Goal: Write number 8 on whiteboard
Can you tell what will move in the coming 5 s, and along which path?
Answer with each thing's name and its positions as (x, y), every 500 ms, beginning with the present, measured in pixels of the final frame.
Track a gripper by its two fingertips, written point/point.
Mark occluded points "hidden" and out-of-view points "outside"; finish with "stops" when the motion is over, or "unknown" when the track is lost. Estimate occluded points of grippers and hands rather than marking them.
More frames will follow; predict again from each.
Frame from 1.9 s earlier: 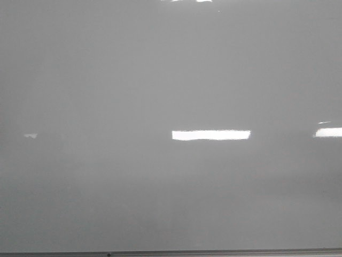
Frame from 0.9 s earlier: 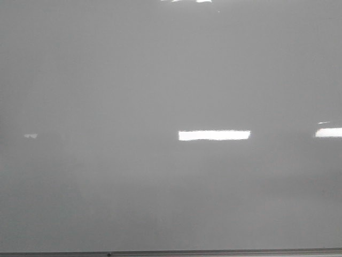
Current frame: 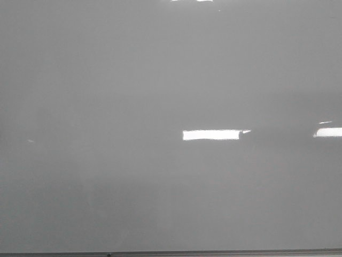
whiteboard marker with red piece taped on: hidden hidden hidden hidden hidden hidden (9, 93) (30, 101) (44, 105) (41, 107) (59, 104)
robot's left gripper: outside outside outside outside outside/(10, 112) outside outside (41, 128)/(37, 134) (44, 132)/(38, 139) (48, 131)/(42, 138) (58, 122)/(46, 138)
robot's right gripper: outside outside outside outside outside outside outside (328, 77)/(341, 68) (79, 62)/(115, 59) (42, 90)/(71, 88) (45, 100)/(60, 99)

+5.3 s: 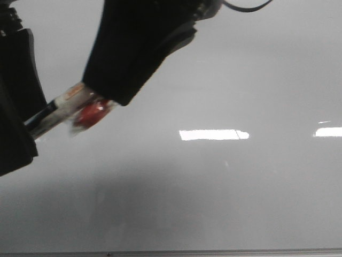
whiteboard marker with red piece taped on: (78, 99) (162, 74) (159, 57) (141, 62) (165, 110) (151, 114) (142, 105) (142, 54) (77, 57) (12, 61) (3, 61)
robot's left gripper: (63, 114)/(52, 139) outside outside outside outside outside outside outside outside (7, 62)/outside (6, 71)/outside
robot's right gripper: (78, 90)/(90, 91) (192, 68)/(200, 69) (166, 52)/(176, 54) (145, 63)/(155, 65) (171, 110)/(180, 112) (132, 151)/(142, 150) (159, 100)/(169, 102) (149, 50)/(158, 53) (110, 39)/(115, 32) (12, 59)/(18, 44) (2, 54)/(7, 38)

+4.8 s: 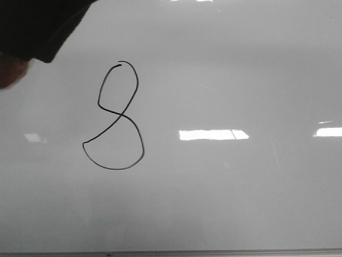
whiteboard marker with red piece taped on: (1, 60) (6, 64) (7, 67) hidden hidden hidden hidden hidden hidden hidden hidden
robot's left gripper: (8, 68)/outside (5, 73)/(0, 82) (10, 98)/(10, 102) outside outside outside outside outside outside outside outside
robot's right gripper: outside outside/(1, 37) outside outside outside stops

